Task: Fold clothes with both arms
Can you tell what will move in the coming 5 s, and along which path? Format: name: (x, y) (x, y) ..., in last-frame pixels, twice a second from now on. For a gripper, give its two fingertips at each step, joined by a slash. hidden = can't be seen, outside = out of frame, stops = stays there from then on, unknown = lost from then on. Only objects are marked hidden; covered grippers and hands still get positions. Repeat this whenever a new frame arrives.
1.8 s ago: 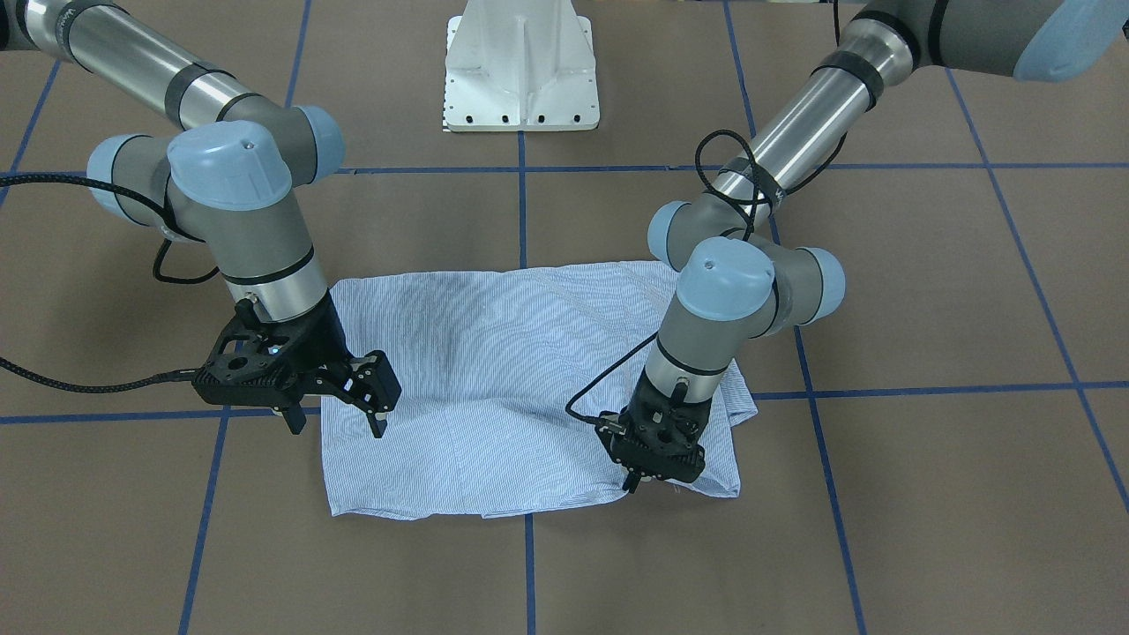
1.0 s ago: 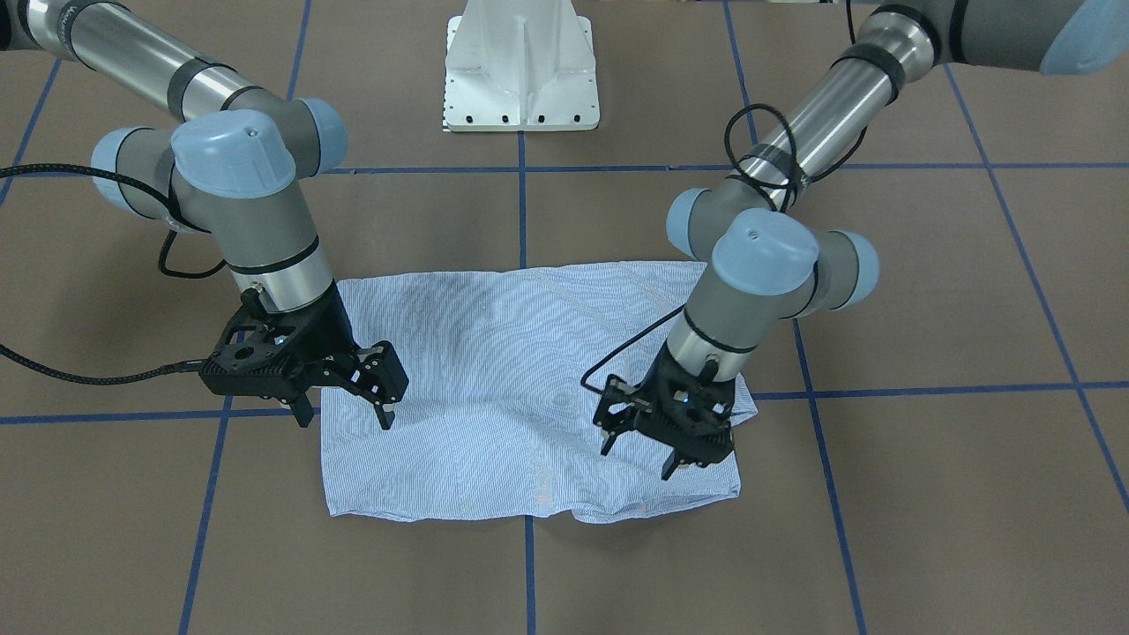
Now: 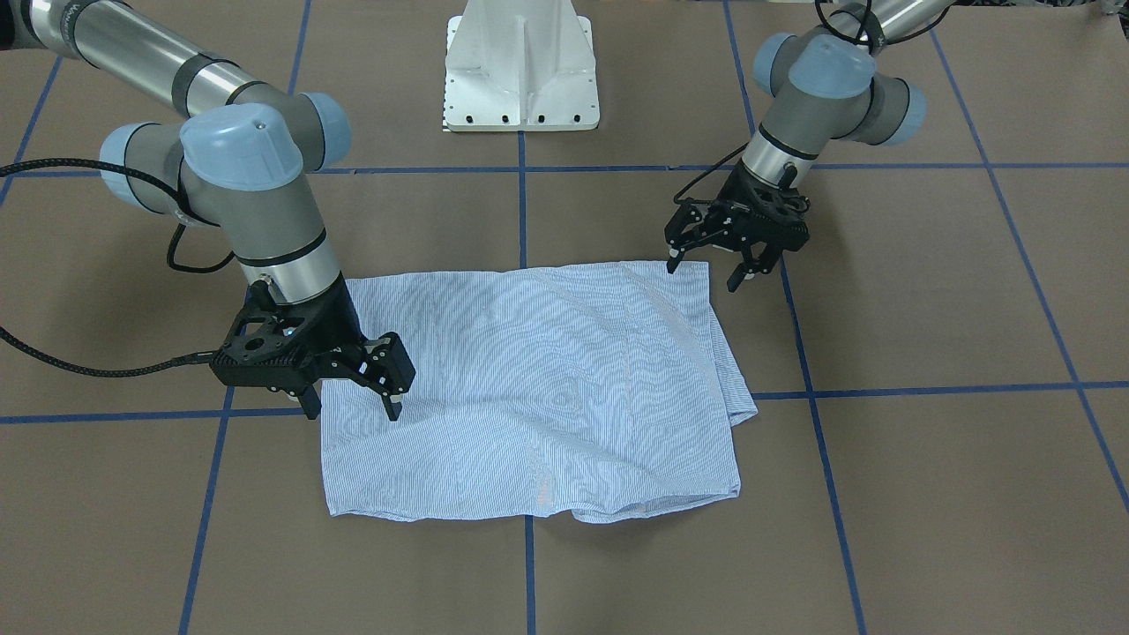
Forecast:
light blue striped shirt: (527, 392) (527, 392) (530, 392) (554, 395) (578, 398) (608, 421) (641, 456) stops
robot's left gripper: (727, 291)/(671, 273) (712, 275)/(663, 262) (705, 275)/(664, 264) (683, 271)/(677, 269) (737, 296)/(736, 296) (844, 470)/(844, 470) (837, 599)/(833, 598) (841, 562)/(775, 543) (865, 412)/(792, 392) (793, 270)/(737, 263) (713, 262)/(675, 271)
robot's right gripper: (394, 415)/(320, 415) (394, 414)/(320, 413) (394, 414)/(320, 413) (394, 414)/(320, 414) (393, 414)/(319, 414) (394, 414)/(320, 414) (395, 414)/(321, 413) (444, 393)/(374, 389) (513, 353)/(451, 342) (533, 333)/(472, 324) (532, 333)/(471, 324)

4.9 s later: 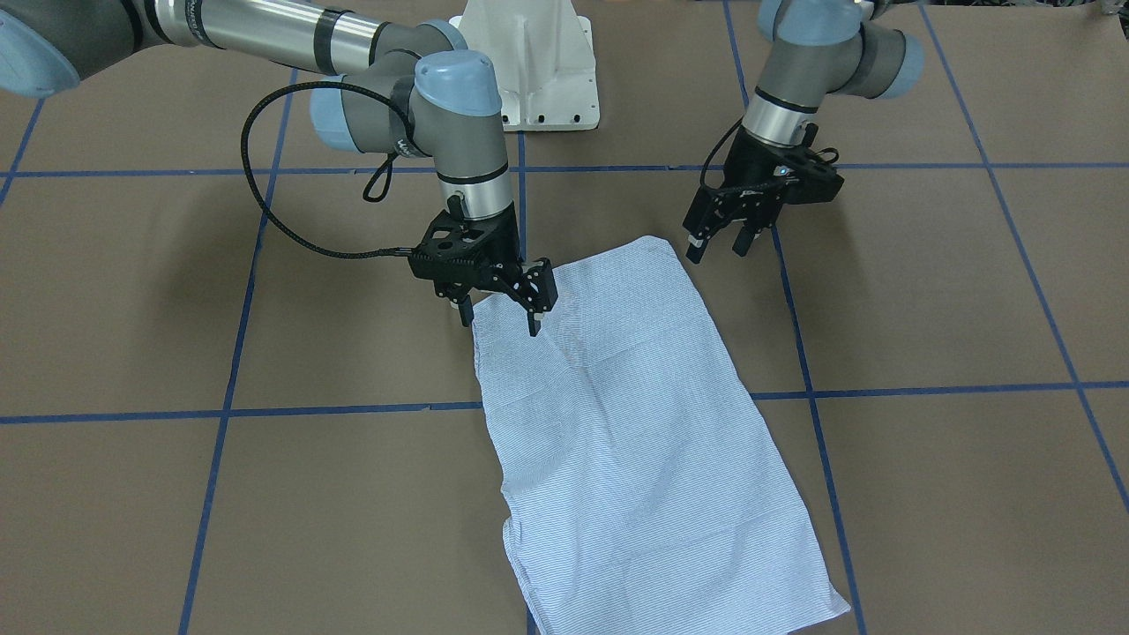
robot's left gripper: (725, 259)/(684, 266) (666, 265)/(639, 276) (651, 271)/(650, 271) stops
robot's right gripper: (533, 332)/(471, 324) (531, 333)/(470, 324) (535, 329)/(475, 320) (540, 324)/(495, 307) (539, 320)/(505, 302) (541, 318)/(508, 300) (550, 321)/(522, 305) (544, 320)/(528, 311) (540, 306)/(509, 294) (536, 295)/(497, 277) (537, 298)/(504, 281)

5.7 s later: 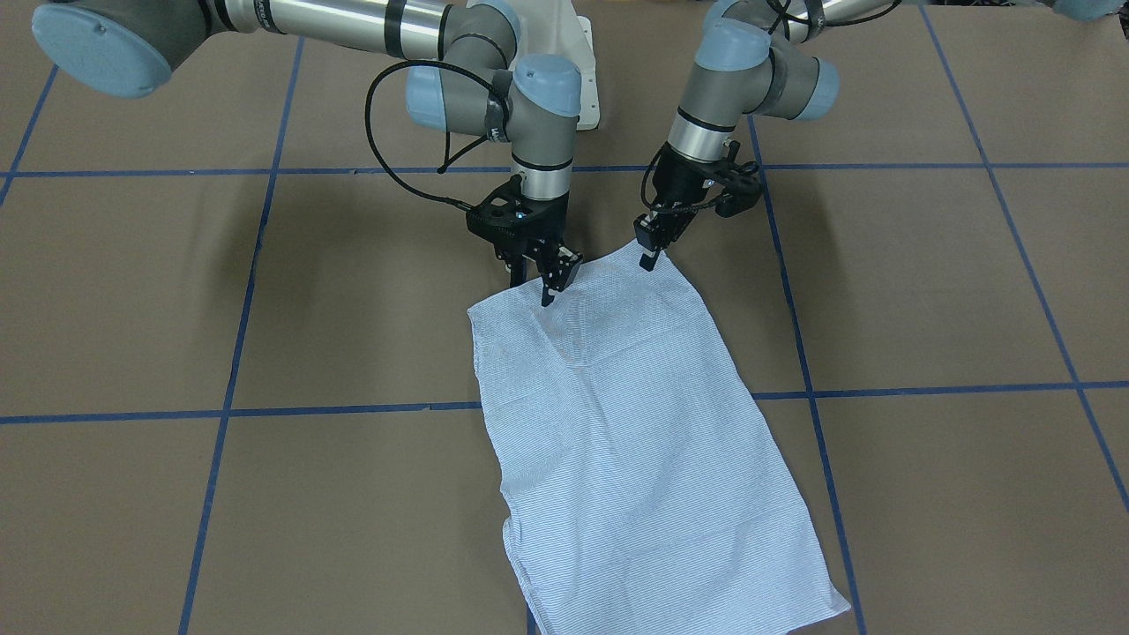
light blue striped shirt: (642, 457) (642, 457) (642, 457) (640, 447) (620, 412) (577, 345) (564, 326) (558, 318) (565, 347) (574, 379) (580, 404)
robot's left gripper: (647, 270)/(646, 270) (647, 270)/(646, 270) (646, 270)/(646, 270) (637, 260)/(636, 260) (618, 233)/(617, 234) (588, 184)/(587, 184) (579, 142)/(578, 142) (590, 160)/(589, 160) (627, 233)/(626, 233) (658, 345)/(656, 346) (688, 420)/(686, 421)
robot's right gripper: (546, 303)/(516, 287) (546, 306)/(522, 293) (542, 308)/(534, 303) (545, 313)/(543, 312) (507, 267)/(505, 267) (501, 168)/(499, 168) (489, 129)/(487, 129) (498, 171)/(496, 170) (511, 227)/(509, 226) (561, 319)/(559, 318) (563, 377)/(561, 376)

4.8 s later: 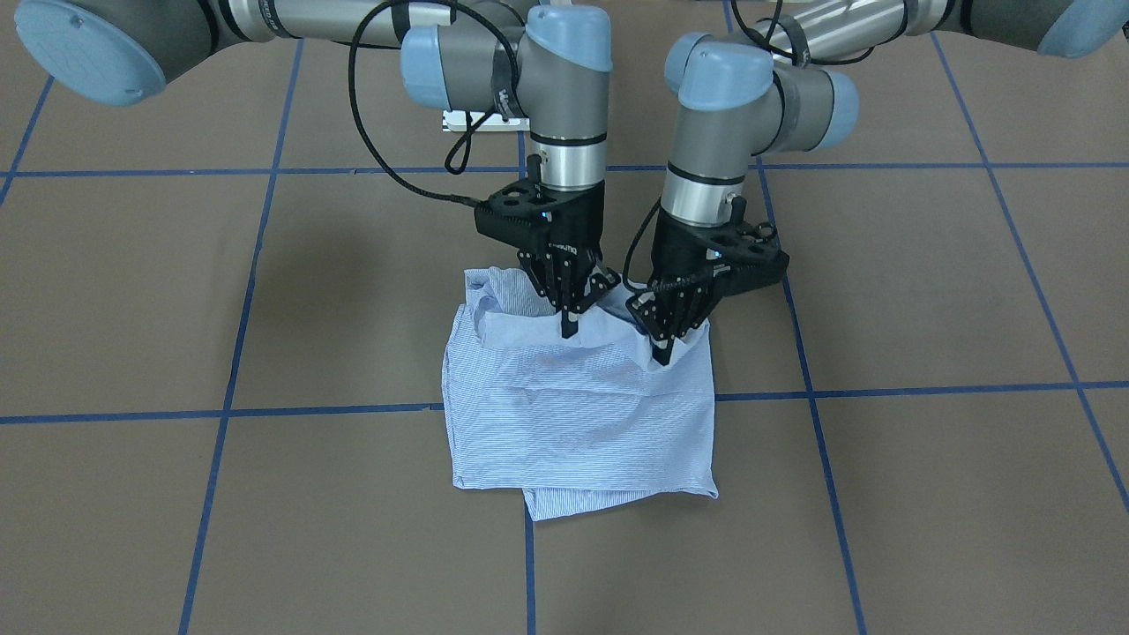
light blue striped shirt: (579, 399) (581, 411) stops
robot's left gripper: (678, 396)/(676, 397) (695, 438)/(693, 439) (690, 453)/(687, 454) (711, 446)/(675, 449) (807, 374)/(736, 363) (996, 309)/(915, 288) outside outside outside outside outside
robot's right gripper: (569, 363)/(567, 362) (555, 392)/(553, 391) (557, 405)/(554, 404) (571, 428)/(521, 409) (463, 387)/(385, 370) (189, 318)/(96, 318) outside outside outside outside outside

